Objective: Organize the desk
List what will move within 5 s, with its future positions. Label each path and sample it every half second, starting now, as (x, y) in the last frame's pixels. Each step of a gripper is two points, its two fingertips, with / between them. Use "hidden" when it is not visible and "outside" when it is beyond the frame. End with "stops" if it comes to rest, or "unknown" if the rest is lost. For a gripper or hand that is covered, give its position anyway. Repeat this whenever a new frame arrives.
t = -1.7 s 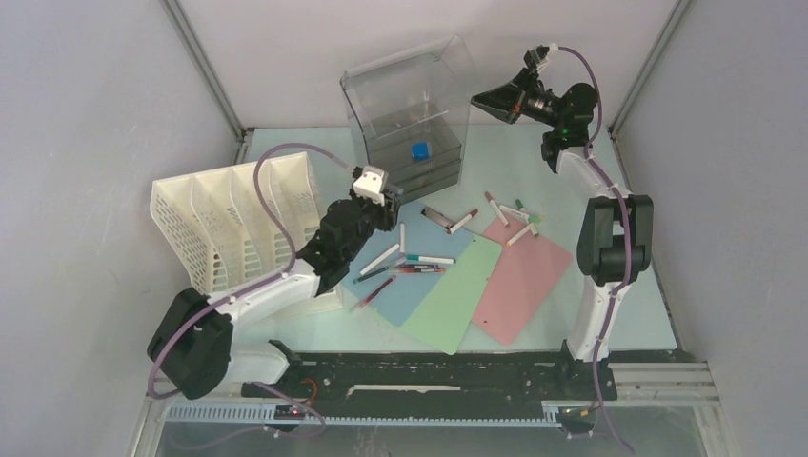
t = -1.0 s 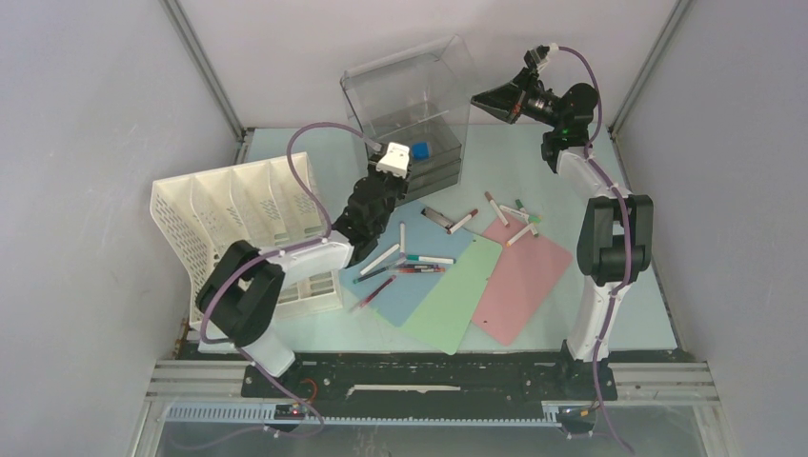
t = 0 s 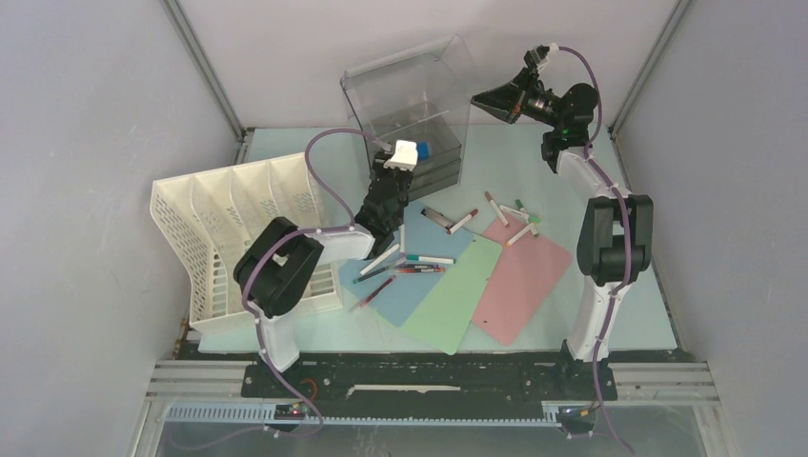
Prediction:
robot's left gripper: (384, 150)/(402, 153) (379, 153)/(412, 159) (386, 174)/(420, 186) (382, 179)/(412, 191) (370, 188)/(392, 196) (359, 192)/(380, 198) (358, 207)/(379, 212) (365, 225)/(385, 228) (370, 236)/(388, 240) (381, 235)/(401, 237) (382, 216)/(410, 217)
robot's right gripper: (471, 99)/(471, 99) (471, 99)/(471, 99) (471, 99)/(471, 99) (471, 100)/(471, 100) (470, 103)/(470, 103) (467, 128)/(467, 129) (467, 146)/(469, 151) (479, 163)/(486, 166) (502, 205)/(510, 194) (510, 215)/(520, 199) (513, 215)/(523, 199)

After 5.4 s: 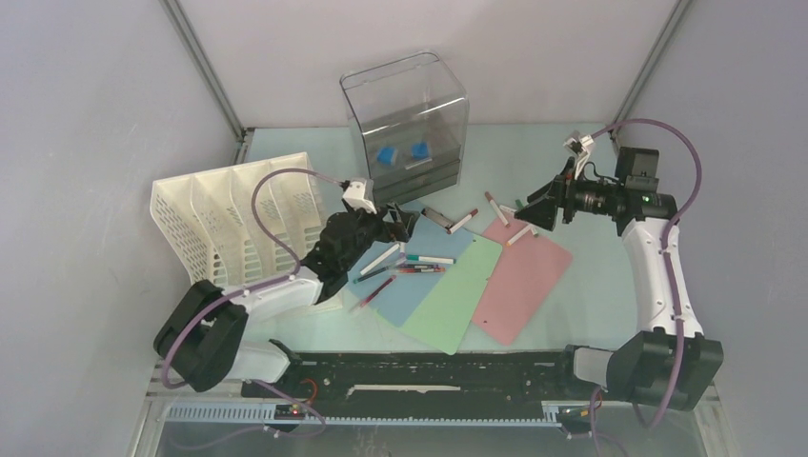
robot's left gripper: (387, 208)/(416, 212) (389, 206)/(414, 204) (374, 207)/(401, 206) (359, 214)/(388, 213) (356, 218)/(385, 217) (358, 220)/(386, 218) (359, 220)/(387, 218) (359, 220)/(387, 218) (359, 220)/(387, 217) (357, 225)/(385, 223) (360, 230)/(387, 230)
robot's right gripper: (516, 212)/(528, 198) (514, 214)/(524, 204) (475, 214)/(483, 209) (437, 190)/(446, 198) (428, 185)/(435, 194) (425, 175)/(429, 183) (423, 172)/(425, 178) (421, 172)/(422, 176) (423, 175)/(423, 175) (429, 184)/(429, 184) (436, 192)/(436, 193)

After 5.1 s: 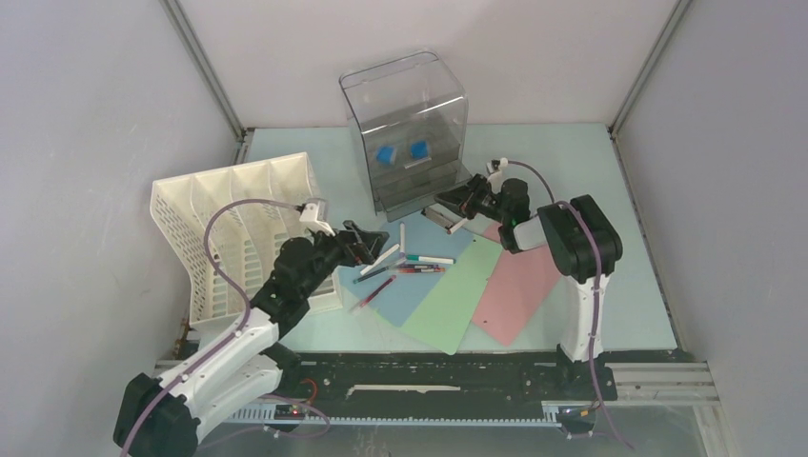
red pen: (374, 293) (374, 293) (374, 293) (374, 293) (374, 293) (375, 295) (377, 297) (379, 300) (388, 291) (405, 264) (421, 246)
robot's left gripper: (360, 232)/(386, 233) (360, 240)/(386, 242) (370, 247)/(396, 248) (367, 256)/(398, 260) (376, 275)/(395, 281) (379, 285)/(391, 289) (378, 286)/(386, 290) (385, 289)/(385, 289) (396, 277)/(396, 277) (408, 249)/(408, 249) (420, 230)/(420, 230)
robot's right gripper: (437, 194)/(437, 196) (445, 205)/(448, 208) (469, 206)/(472, 203) (498, 214)/(503, 208) (506, 224)/(512, 215) (499, 231)/(504, 221) (497, 232)/(502, 222) (494, 235)/(499, 225) (484, 246)/(487, 235) (471, 253)/(471, 242) (459, 254)/(459, 244)

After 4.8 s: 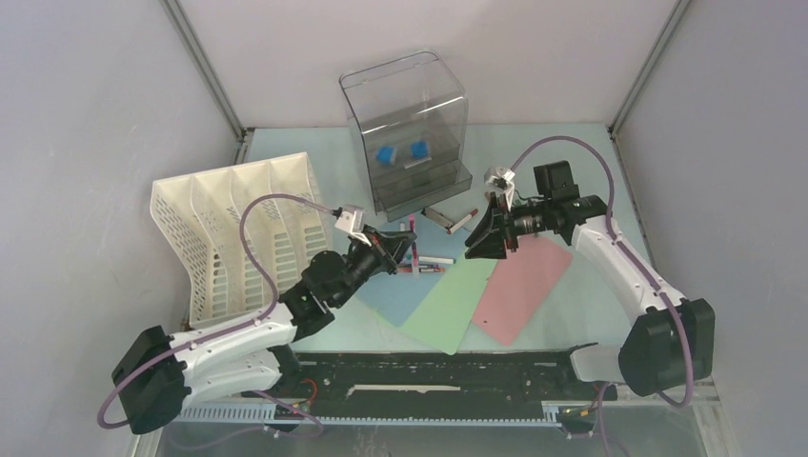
red pen: (414, 247) (429, 244) (441, 242) (446, 242) (446, 243) (451, 246) (458, 241) (465, 214) hidden hidden hidden
robot's left gripper: (414, 234)/(414, 234) (427, 229)/(427, 229) (438, 228)/(438, 228) (444, 229)/(444, 229) (432, 224)/(446, 230) (397, 224)/(425, 238) (379, 236)/(411, 249) (365, 247)/(398, 258) (358, 253)/(391, 261) stops
robot's right gripper: (465, 254)/(464, 244) (453, 248)/(454, 240) (444, 250)/(445, 242) (437, 252)/(438, 250) (437, 251)/(437, 251) (443, 256)/(443, 256) (455, 252)/(455, 252) (463, 220)/(463, 220) (442, 188)/(442, 188) (435, 182)/(435, 182) (435, 176)/(435, 172)

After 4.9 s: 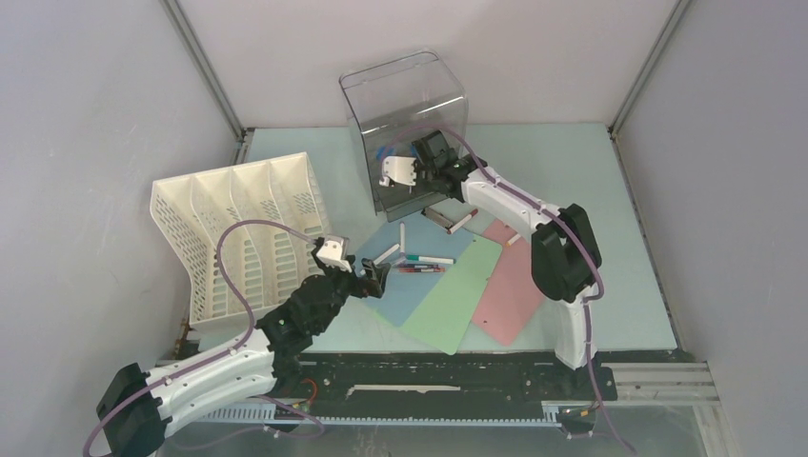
teal pen: (377, 271) (377, 271) (377, 271) hidden hidden hidden hidden hidden (383, 273) (385, 269) (391, 255)
robot's left gripper: (355, 256)/(387, 263) (354, 256)/(387, 262) (355, 257)/(387, 263) (358, 255)/(390, 261) (367, 256)/(400, 264) (372, 259)/(403, 270) (373, 264)/(389, 271) (372, 269)/(382, 274) (377, 271)/(379, 273) (382, 272)/(383, 272) (391, 258)/(391, 258)
robot's right gripper: (436, 176)/(436, 174) (434, 180)/(435, 166) (432, 204)/(435, 188) (447, 244)/(449, 226) (477, 251)/(479, 236) (476, 254)/(478, 239) (475, 254)/(477, 240) (475, 254)/(476, 240) (474, 255)/(476, 241) (473, 256)/(475, 242) (465, 263)/(465, 250)

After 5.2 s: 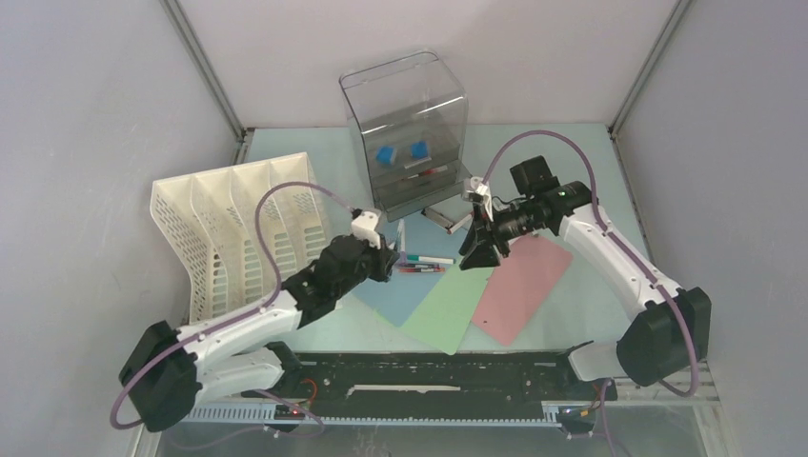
teal pen: (394, 249) (401, 229) (416, 228) (428, 228) (429, 230) (433, 239) (444, 233) (450, 203) hidden hidden hidden
robot's left gripper: (397, 254)/(397, 254) (406, 235)/(406, 235) (422, 234)/(422, 234) (436, 233)/(436, 233) (432, 232)/(438, 233) (402, 225)/(424, 234) (385, 240)/(415, 253) (373, 248)/(405, 260) (359, 252)/(392, 262) (354, 253)/(386, 261) (351, 259)/(383, 266)
robot's right gripper: (460, 267)/(459, 254) (444, 267)/(445, 257) (432, 258)/(434, 251) (431, 255)/(432, 254) (431, 255)/(431, 255) (438, 263)/(438, 263) (452, 260)/(452, 260) (466, 219)/(466, 219) (454, 180)/(454, 180) (446, 177)/(446, 177) (444, 170)/(444, 167)

